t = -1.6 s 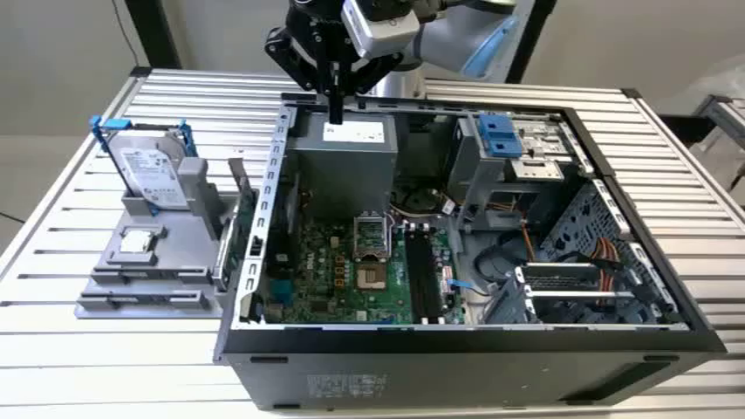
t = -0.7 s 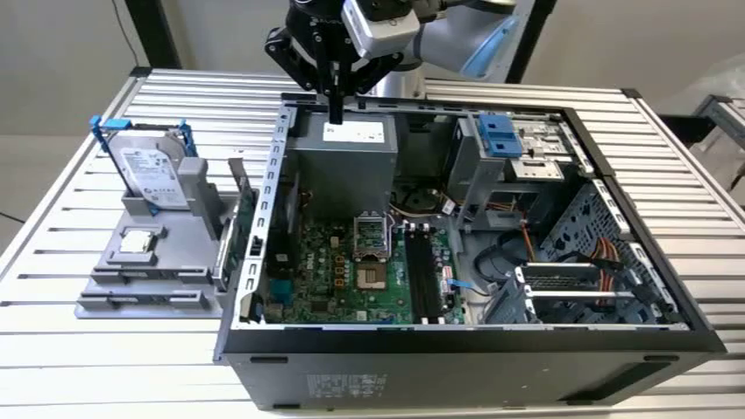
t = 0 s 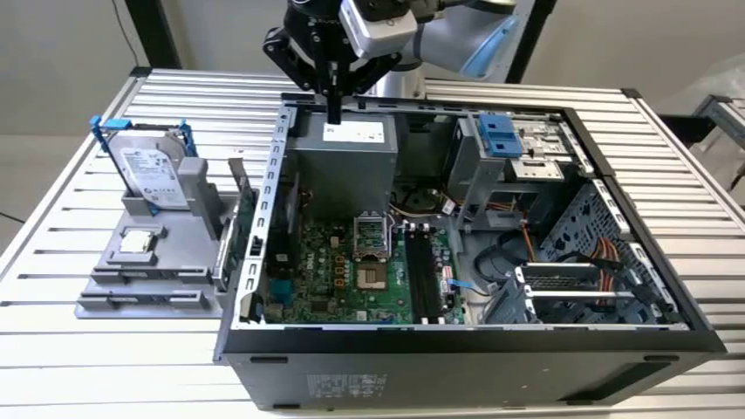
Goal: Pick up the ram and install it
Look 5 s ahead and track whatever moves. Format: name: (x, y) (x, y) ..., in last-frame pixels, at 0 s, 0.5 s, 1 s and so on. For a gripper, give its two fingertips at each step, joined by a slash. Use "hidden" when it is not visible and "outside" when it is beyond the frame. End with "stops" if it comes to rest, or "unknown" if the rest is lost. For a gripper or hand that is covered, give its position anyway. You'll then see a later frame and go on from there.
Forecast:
gripper: (337, 119)/(337, 119) (333, 119)/(333, 119) (332, 119)/(332, 119) (325, 119)/(325, 119) (318, 119)/(318, 119) (310, 118)/(310, 118) (303, 118)/(303, 118) (294, 118)/(294, 118) (286, 118)/(286, 118) (280, 118)/(280, 118) (274, 117)/(274, 117)

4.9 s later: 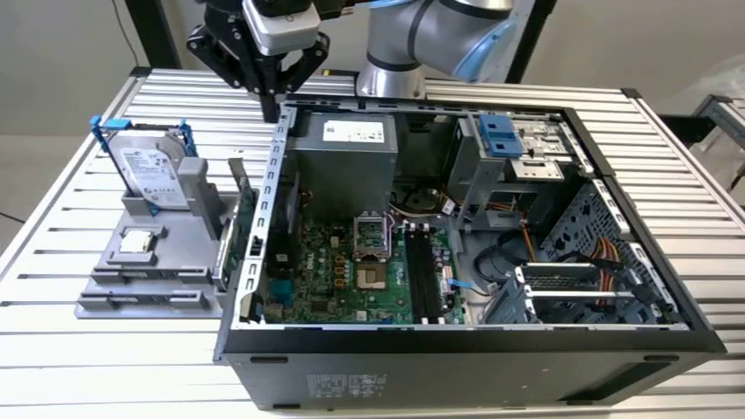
gripper: (275, 117)/(275, 117) (269, 117)/(269, 117) (263, 117)/(263, 117) (257, 117)/(257, 117) (251, 117)/(251, 117) (246, 116)/(246, 116) (241, 116)/(241, 116) (234, 116)/(234, 116) (226, 116)/(226, 116) (218, 116)/(218, 116) (210, 115)/(210, 115)

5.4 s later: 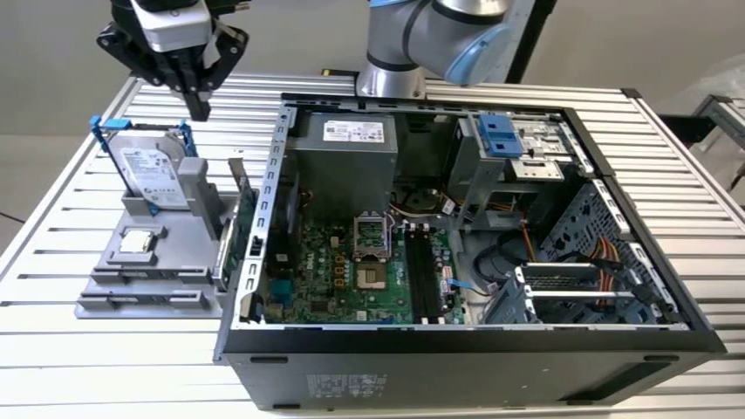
gripper: (204, 115)/(204, 115) (197, 115)/(197, 115) (192, 115)/(192, 115) (185, 115)/(185, 115) (178, 115)/(178, 115) (170, 114)/(170, 114) (162, 114)/(162, 114) (153, 114)/(153, 114) (144, 114)/(144, 114) (136, 113)/(136, 113) (128, 113)/(128, 113)

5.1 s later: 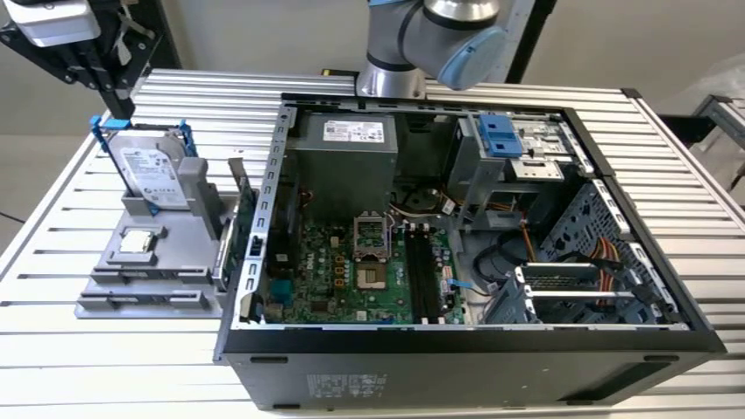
gripper: (126, 113)/(126, 113) (119, 113)/(119, 113) (116, 113)/(116, 113) (114, 112)/(114, 112) (114, 113)/(114, 113) (113, 114)/(113, 114) (111, 116)/(111, 116) (108, 120)/(108, 120) (105, 123)/(105, 123) (103, 126)/(103, 126) (101, 129)/(101, 129)

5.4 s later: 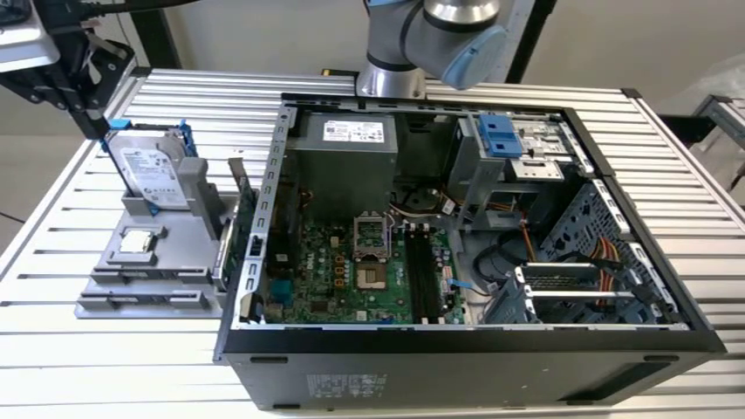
gripper: (99, 132)/(99, 132) (97, 136)/(97, 136) (94, 140)/(94, 140) (91, 145)/(91, 145) (88, 150)/(88, 150) (84, 155)/(84, 155) (81, 160)/(81, 160) (78, 165)/(78, 165) (74, 171)/(74, 171) (72, 175)/(72, 175) (70, 178)/(70, 178)

